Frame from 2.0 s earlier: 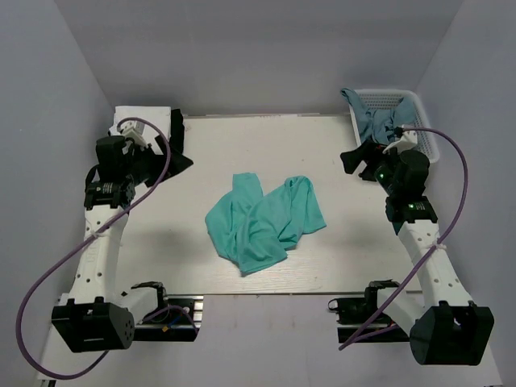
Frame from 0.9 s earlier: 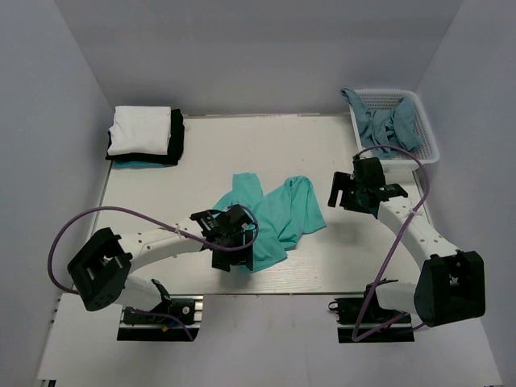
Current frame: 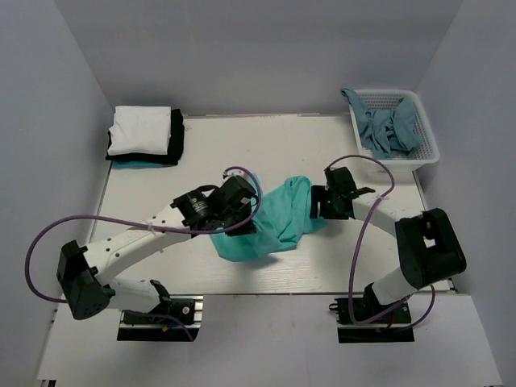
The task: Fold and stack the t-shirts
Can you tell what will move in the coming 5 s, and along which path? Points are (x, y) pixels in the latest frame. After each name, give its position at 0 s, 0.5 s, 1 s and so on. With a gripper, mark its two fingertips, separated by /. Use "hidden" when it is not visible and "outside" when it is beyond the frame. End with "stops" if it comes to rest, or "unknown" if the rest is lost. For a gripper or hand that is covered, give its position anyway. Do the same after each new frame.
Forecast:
turquoise t-shirt: (264, 219) (264, 210) (250, 148) (257, 188) (252, 226) (248, 200) (250, 188) (249, 186) (256, 210) (263, 229) (265, 235)
robot's left gripper: (255, 230)/(255, 230) (230, 163)/(230, 163) (143, 130)/(143, 130) (141, 127)/(141, 127) (221, 140)/(221, 140) (201, 140)/(207, 136) (206, 141)/(225, 131) (207, 199)/(227, 187) (198, 197)/(218, 186) (189, 188)/(210, 176) (203, 198)/(224, 188)
robot's right gripper: (312, 215)/(331, 216) (329, 194)/(329, 194) (403, 113)/(403, 113) (452, 120)/(452, 120) (347, 162)/(347, 162) (349, 140)/(349, 140) (311, 139)/(334, 139) (289, 179)/(309, 179) (286, 239)/(306, 236) (263, 197)/(285, 194) (270, 191)/(285, 188)

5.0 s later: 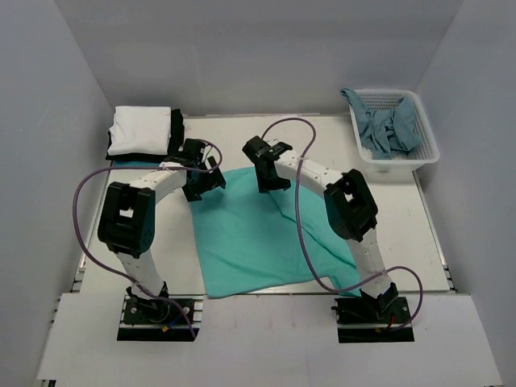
turquoise t-shirt: (265, 235) (265, 234) (262, 230) (257, 225) (254, 223) (254, 221) (254, 221) (254, 221) (256, 214) stops
robot's left gripper: (202, 198)/(223, 187) (204, 199)/(224, 188) (197, 195)/(218, 185) (187, 191)/(208, 182) (178, 183)/(201, 177) (182, 180)/(205, 175) (184, 188)/(207, 181) (184, 191)/(207, 184) (184, 192)/(206, 186) (183, 187)/(206, 183) (191, 204)/(214, 197)
robot's right gripper: (269, 191)/(284, 189) (266, 192)/(280, 189) (285, 190)/(289, 189) (303, 176)/(303, 176) (337, 154)/(348, 154) (305, 188)/(320, 187) (297, 193)/(310, 193) (306, 192)/(306, 192) (303, 122)/(303, 122) (297, 126)/(318, 128) (290, 213)/(313, 207)

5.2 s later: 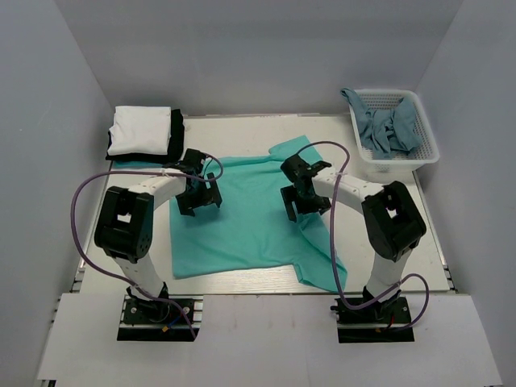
turquoise t-shirt: (256, 214) (257, 214) (260, 213) (263, 210) (270, 196) (273, 182) (273, 182) (273, 182) (273, 182) (275, 187) (275, 200)
robot's left gripper: (194, 214)/(217, 206) (184, 216)/(207, 207) (184, 199)/(208, 191) (181, 189)/(203, 181) (201, 156)/(222, 150) (191, 166)/(214, 159) (170, 241)/(191, 224) (187, 234)/(189, 232) (190, 232)/(190, 232) (190, 236)/(190, 236) (188, 248)/(188, 248)
robot's right gripper: (297, 220)/(320, 213) (343, 218)/(369, 220) (321, 195)/(345, 198) (298, 187)/(321, 189) (316, 162)/(337, 167) (312, 159)/(336, 161) (333, 215)/(357, 226) (337, 225)/(360, 239) (326, 249)/(342, 260) (334, 259)/(334, 259) (333, 273)/(333, 273)

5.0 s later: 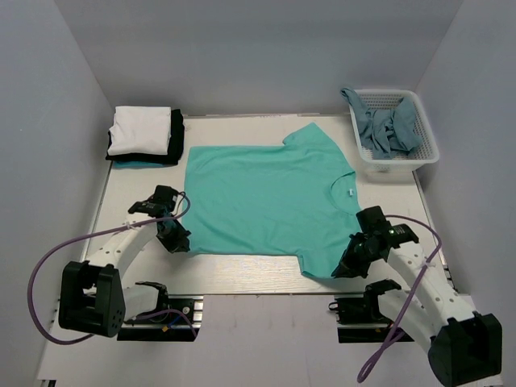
turquoise t-shirt: (275, 200) (274, 193) (273, 184) (273, 180) (274, 182) (274, 195) (274, 214) stops
robot's left gripper: (187, 249)/(187, 249) (193, 212)/(193, 212) (190, 196)/(190, 196) (179, 187)/(198, 171) (197, 204)/(215, 187) (192, 232)/(210, 215) (170, 198)/(191, 181) (179, 183)/(195, 174) (191, 180)/(191, 180) (192, 180)/(192, 180) (188, 185)/(188, 185)
robot's right gripper: (333, 275)/(333, 275) (331, 218)/(331, 218) (331, 179)/(331, 179) (316, 162)/(336, 173) (316, 199)/(337, 210) (319, 228)/(340, 238) (313, 184)/(336, 189) (305, 146)/(328, 148) (304, 146)/(325, 148) (317, 153)/(317, 153) (325, 152)/(325, 152)

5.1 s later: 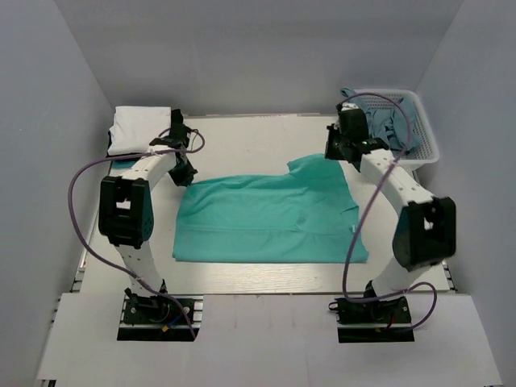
turquoise t-shirt: (274, 215) (268, 227) (268, 233) (268, 233) (268, 233) (268, 233) (269, 233) (269, 233) (269, 233) (268, 234) (267, 241)
robot's left gripper: (187, 185)/(187, 185) (179, 192)/(179, 192) (171, 221)/(179, 214) (162, 211)/(183, 192) (197, 227)/(219, 214) (169, 243)/(192, 228) (176, 233)/(193, 215) (181, 235)/(189, 222) (183, 228)/(183, 228) (179, 205)/(179, 205) (161, 246)/(180, 228)
robot's right gripper: (328, 152)/(328, 152) (334, 189)/(334, 189) (331, 227)/(332, 228) (317, 227)/(341, 232) (313, 231)/(336, 238) (322, 238)/(345, 248) stops

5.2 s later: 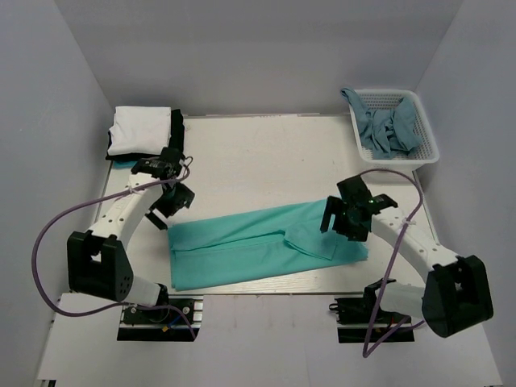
turquoise t-shirt: (267, 244) (262, 240) (258, 231) (267, 215) (269, 214) (269, 209) (265, 194) (265, 192) (265, 194) stops
robot's left gripper: (166, 228)/(186, 209) (194, 243)/(216, 230) (212, 265)/(236, 253) (228, 239)/(254, 227) (198, 267)/(224, 255) (197, 273)/(223, 260) (209, 263)/(235, 252) (229, 263)/(247, 255) (240, 264)/(245, 262) (245, 265)/(245, 265) (248, 261)/(248, 261)
robot's right gripper: (323, 230)/(348, 237) (321, 239)/(345, 246) (292, 191)/(314, 195) (264, 148)/(283, 146) (266, 179)/(288, 175) (252, 196)/(274, 193) (248, 175)/(270, 176) (280, 186)/(303, 189) (298, 249)/(319, 253) (303, 257)/(303, 257) (304, 255)/(304, 255)

